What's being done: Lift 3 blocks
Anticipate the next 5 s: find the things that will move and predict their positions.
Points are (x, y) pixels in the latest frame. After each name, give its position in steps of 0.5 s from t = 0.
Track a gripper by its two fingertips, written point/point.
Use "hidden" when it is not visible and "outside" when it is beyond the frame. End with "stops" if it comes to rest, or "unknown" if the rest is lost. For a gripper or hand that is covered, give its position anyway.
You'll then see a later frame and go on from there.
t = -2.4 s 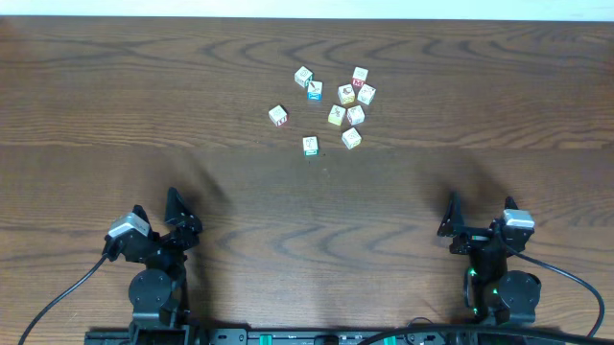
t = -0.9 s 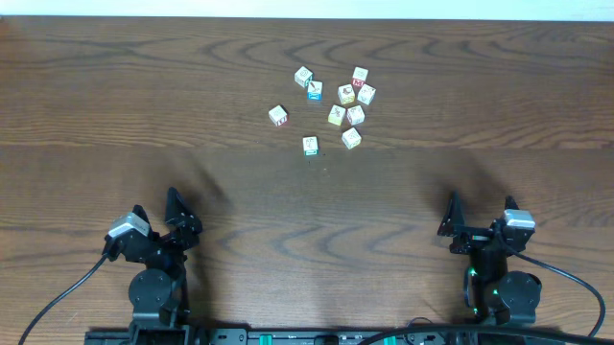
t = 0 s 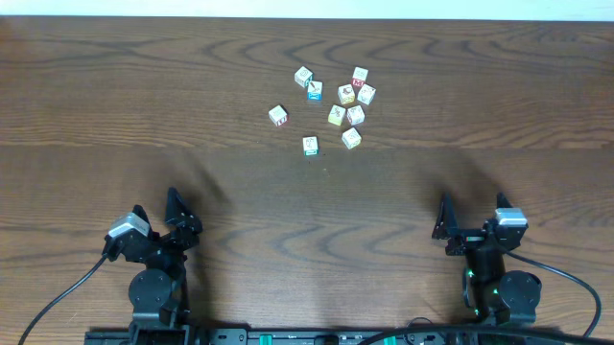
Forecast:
robot's left gripper: (140, 207)/(171, 190) (140, 207)/(171, 190) (134, 209)/(165, 190) (166, 203)/(199, 191) (220, 154)/(253, 153) (231, 144)/(262, 142) (248, 125)/(279, 127) (253, 105)/(278, 108) (258, 104)/(278, 106) (273, 107)/(298, 116) (239, 107)/(258, 110)
robot's right gripper: (445, 195)/(496, 194) (428, 176)/(476, 166) (401, 144)/(442, 139) (394, 132)/(435, 129) (393, 137)/(435, 134) (344, 143)/(383, 132) (349, 146)/(382, 130) (346, 143)/(374, 126) (339, 150)/(363, 134) (340, 148)/(361, 135) (347, 144)/(355, 139)

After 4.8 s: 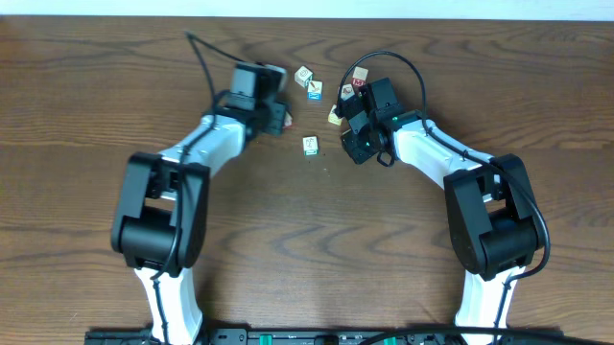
white block with red side: (283, 119) (277, 118) hidden hidden hidden hidden hidden hidden (286, 44) (285, 31) (285, 31)
white block with yellow side: (351, 139) (351, 139) (353, 139) (360, 148) (368, 157) (352, 183) (358, 204) (358, 202) (359, 201) hidden hidden
robot's left gripper: (261, 106)/(282, 112) (242, 109)/(266, 113) (256, 111)/(281, 119) (268, 115)/(292, 127) (267, 116)/(288, 128) (265, 115)/(285, 127) (263, 109)/(280, 119) (266, 118)/(278, 125) (261, 117)/(283, 130) (260, 122)/(284, 136) (263, 100)/(294, 117)
robot's right gripper: (345, 147)/(357, 138) (347, 144)/(355, 139) (351, 145)/(358, 140) (355, 142)/(363, 137) (368, 167)/(376, 163) (351, 193)/(359, 189) (356, 214)/(365, 211) (356, 210)/(365, 207) (358, 208)/(366, 205) (362, 203)/(371, 200) (362, 205)/(371, 202)

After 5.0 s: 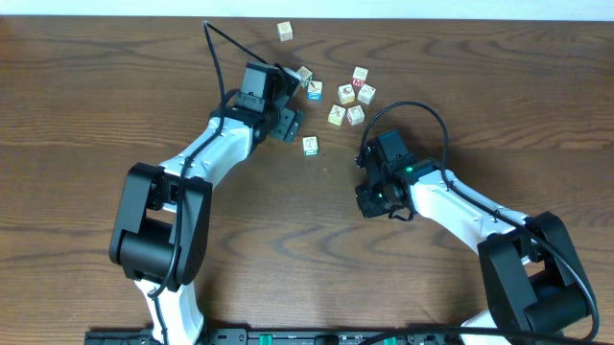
robot's left gripper: (263, 100)/(294, 117) (257, 61)/(294, 73) (266, 46)/(301, 50) (269, 25)/(304, 25) (270, 35)/(302, 34) (270, 39)/(299, 37) (279, 37)/(290, 37) (282, 44)/(283, 44) (270, 16)/(293, 14) (269, 8)/(299, 5) (272, 24)/(300, 22)

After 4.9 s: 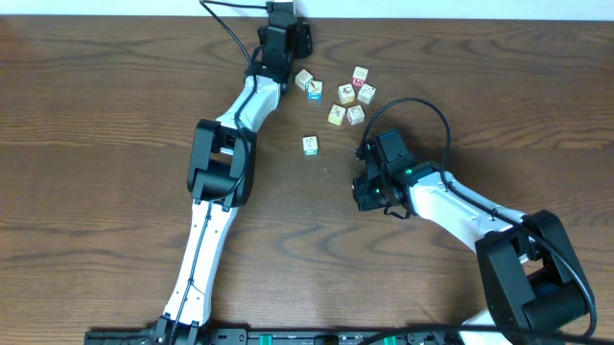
robot's left gripper: (273, 24)/(301, 22) (274, 25)/(296, 23) (278, 25)/(289, 24) (278, 26)/(289, 25) (276, 31)/(286, 31) (267, 11)/(279, 11) (265, 19)/(277, 20) (264, 20)/(277, 21) (262, 15)/(275, 16) (242, 16)/(256, 17) outside
robot's right gripper: (357, 195)/(366, 193) (357, 195)/(366, 193) (357, 195)/(366, 193) (357, 195)/(366, 193) (357, 195)/(366, 193) (357, 196)/(366, 195) (351, 216)/(361, 215) (343, 214)/(364, 212) (340, 170)/(369, 165) (402, 124)/(433, 125) (415, 122)/(446, 123)

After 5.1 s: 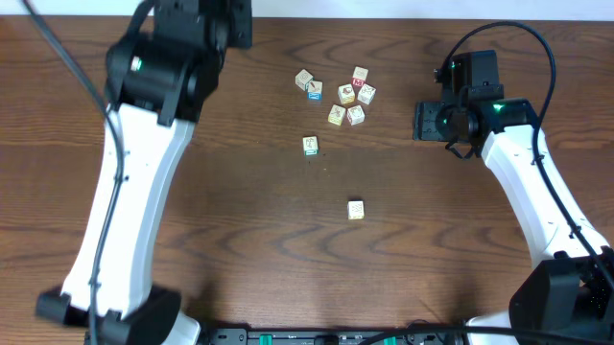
robot's left gripper: (202, 0)/(221, 2) (159, 100)/(179, 98) (210, 158)/(224, 156) (274, 168)/(287, 169) (311, 205)/(324, 206) (317, 205)/(330, 204) (322, 206)/(335, 206) (325, 202)/(341, 201) (320, 200)/(347, 201) (275, 156)/(306, 151) (278, 155)/(310, 151)
robot's right gripper: (415, 122)/(446, 123) (410, 123)/(439, 124) (372, 130)/(405, 124) (381, 120)/(416, 116) (396, 124)/(430, 123) (396, 130)/(428, 128) (396, 131)/(428, 130) (396, 131)/(428, 130) (396, 131)/(428, 130) (395, 139)/(424, 138) (403, 171)/(410, 172)

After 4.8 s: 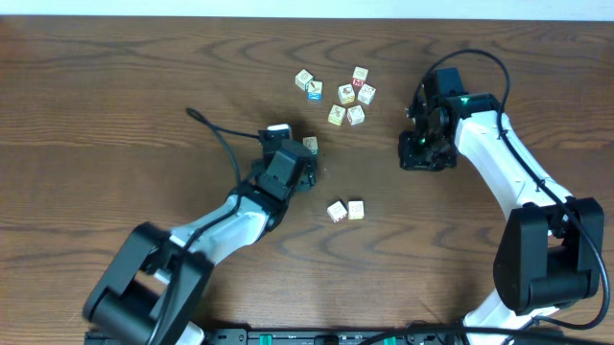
robot's left gripper: (271, 161)/(302, 156) (284, 144)/(316, 141) (296, 138)/(320, 137) (296, 144)/(315, 144) (296, 147)/(313, 147) (297, 149)/(309, 148) (297, 151)/(309, 151) (303, 160)/(315, 160) (295, 168)/(307, 169) (285, 189)/(297, 190) (300, 208)/(313, 209)
robot's right gripper: (402, 164)/(413, 164) (399, 192)/(407, 192) (397, 200)/(405, 201) (391, 205)/(393, 205) (374, 206)/(374, 206) (363, 209)/(364, 209) (360, 206)/(362, 206) stops

